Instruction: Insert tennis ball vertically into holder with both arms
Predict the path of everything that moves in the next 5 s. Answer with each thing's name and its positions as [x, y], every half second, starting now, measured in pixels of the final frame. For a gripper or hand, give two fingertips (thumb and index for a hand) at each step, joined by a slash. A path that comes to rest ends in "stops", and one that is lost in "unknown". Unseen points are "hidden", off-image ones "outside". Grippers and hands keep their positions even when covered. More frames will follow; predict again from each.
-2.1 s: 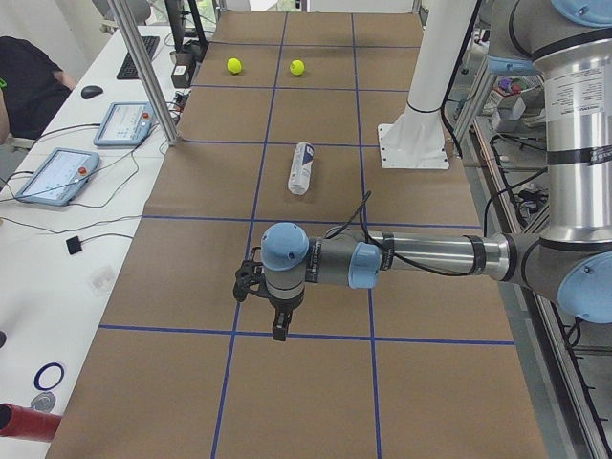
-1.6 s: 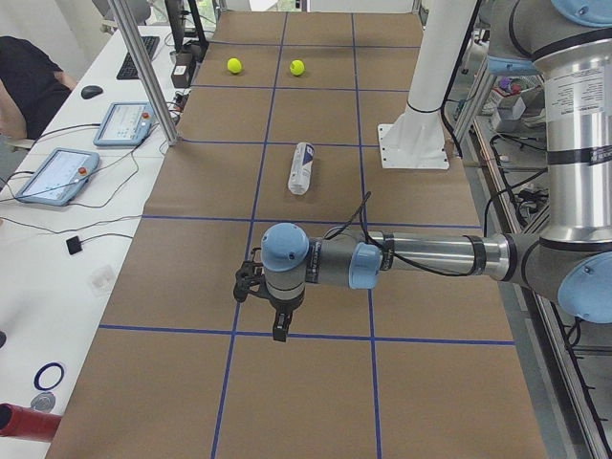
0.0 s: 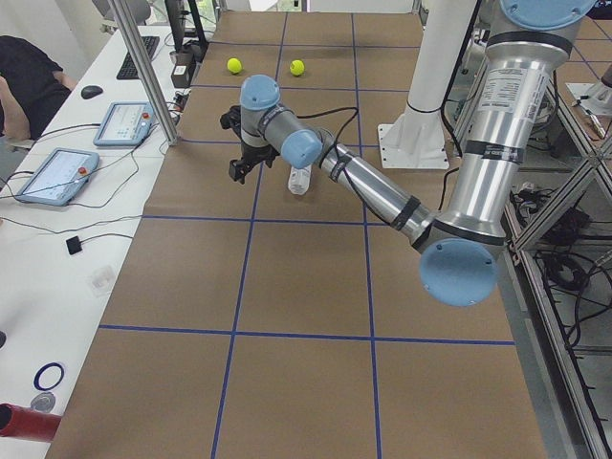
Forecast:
hand on the left: outside outside outside outside outside outside outside outside [7, 70]/[5, 64] [17, 70]/[16, 64] [27, 71]/[26, 63]
robot's left gripper: [243, 173]/[269, 160] [269, 132]/[294, 124] [281, 132]/[305, 131] [289, 134]/[312, 136] [288, 131]/[310, 133] [290, 137]/[311, 139] [291, 140]/[312, 143] [292, 145]/[313, 147] [297, 147]/[319, 149] stops

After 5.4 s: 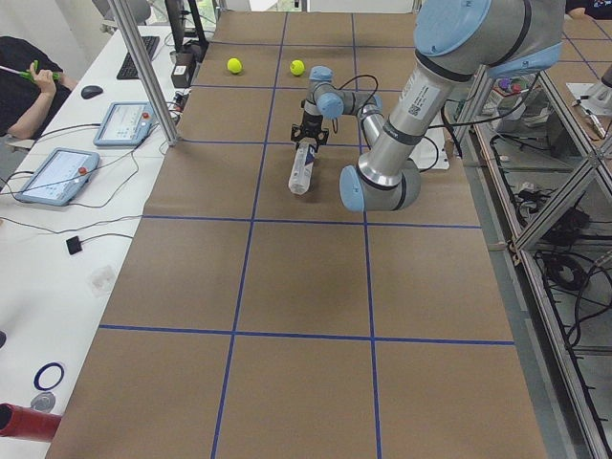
clear tennis ball can: [302, 167] [300, 143] [298, 119] [293, 108] [287, 112] [281, 115] [276, 120] [276, 126] [275, 130] stops
hand on the left: [34, 71]/[33, 63] [36, 72]/[35, 64] [38, 72]/[36, 65] [40, 73]/[38, 65] [41, 74]/[39, 66] [42, 74]/[40, 67] [44, 75]/[42, 69] [48, 76]/[45, 70] [52, 78]/[49, 73] stops
robot's left gripper: [297, 149]/[316, 152] [294, 135]/[311, 139] [289, 96]/[305, 98] [283, 61]/[298, 57] [279, 68]/[293, 58] [271, 93]/[285, 81] [269, 106]/[283, 96] [268, 111]/[282, 101] [268, 113]/[283, 103] [268, 113]/[285, 100] [263, 94]/[281, 81]

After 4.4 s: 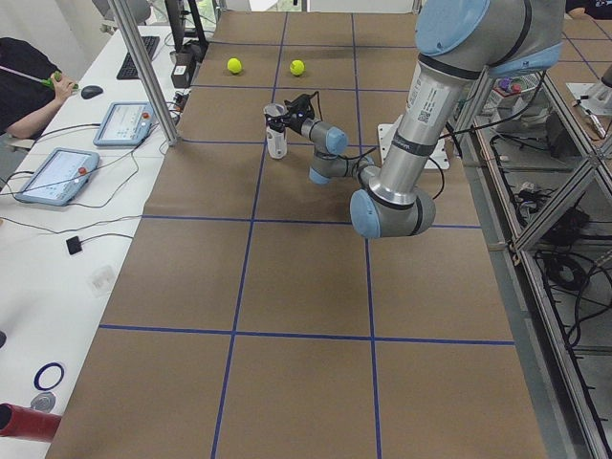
robot's left gripper: [267, 114]/[285, 102] [265, 99]/[283, 86] [252, 77]/[270, 65] [227, 89]/[243, 76] [225, 135]/[239, 118] [235, 151]/[250, 134] [245, 150]/[259, 134] stops
robot's right gripper: [295, 6]/[295, 0] [295, 6]/[295, 0] [290, 3]/outside [287, 13]/[287, 8] [286, 21]/[288, 17] [288, 40]/[289, 32] [291, 56]/[290, 48] [292, 67]/[290, 59] [294, 71]/[292, 63] [296, 73]/[294, 64] [298, 75]/[295, 67]

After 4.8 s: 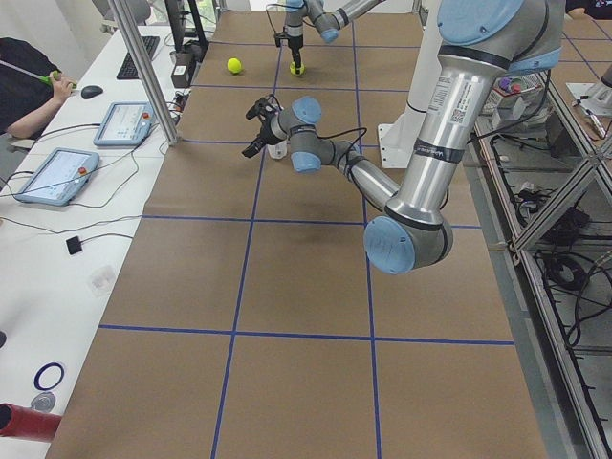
yellow tennis ball: [296, 68] [293, 64] [289, 60] [285, 58] [281, 56] [277, 55] stops
robot's left gripper: [244, 154]/[258, 139] [244, 153]/[258, 138] [245, 155]/[259, 140] [262, 158]/[276, 144] [279, 159]/[294, 146] [287, 150]/[301, 137] [285, 148]/[299, 136] [281, 148]/[295, 137] [279, 145]/[292, 134] stops
robot's right gripper: [298, 74]/[295, 66] [297, 74]/[295, 69] [292, 67]/[290, 63] [284, 62]/[283, 58] [279, 61]/[278, 57] [276, 60]/[275, 57] stops

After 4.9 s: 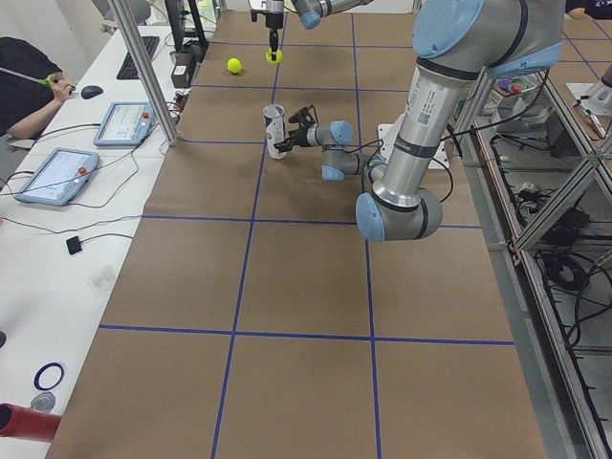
yellow tennis ball: [274, 56] [274, 56] [274, 56] [274, 56] [274, 56] [270, 62] [268, 74] [272, 87] [273, 98] [274, 104] [274, 109]
robot's right gripper: [273, 61]/[272, 57] [273, 61]/[272, 57] [273, 61]/[272, 58] [273, 61]/[272, 58] [273, 61]/[271, 57] [267, 64]/[267, 61] [266, 78]/[267, 75] [270, 97]/[271, 93] [270, 106]/[272, 101] stops

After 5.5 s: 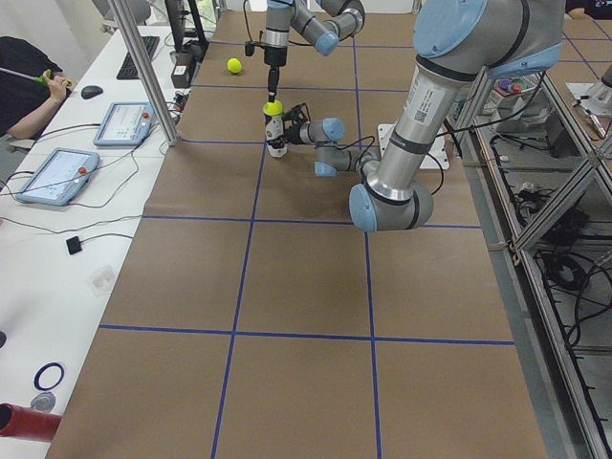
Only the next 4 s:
yellow tennis ball: [274, 110] [275, 128] [277, 146] stops
robot's right gripper: [270, 103]/[272, 96] [269, 99]/[270, 92] [266, 98]/[266, 97] [250, 82]/[250, 82] [235, 60]/[235, 60] [230, 55]/[230, 55] [232, 59]/[231, 51] [234, 63]/[232, 51] [236, 69]/[234, 57]

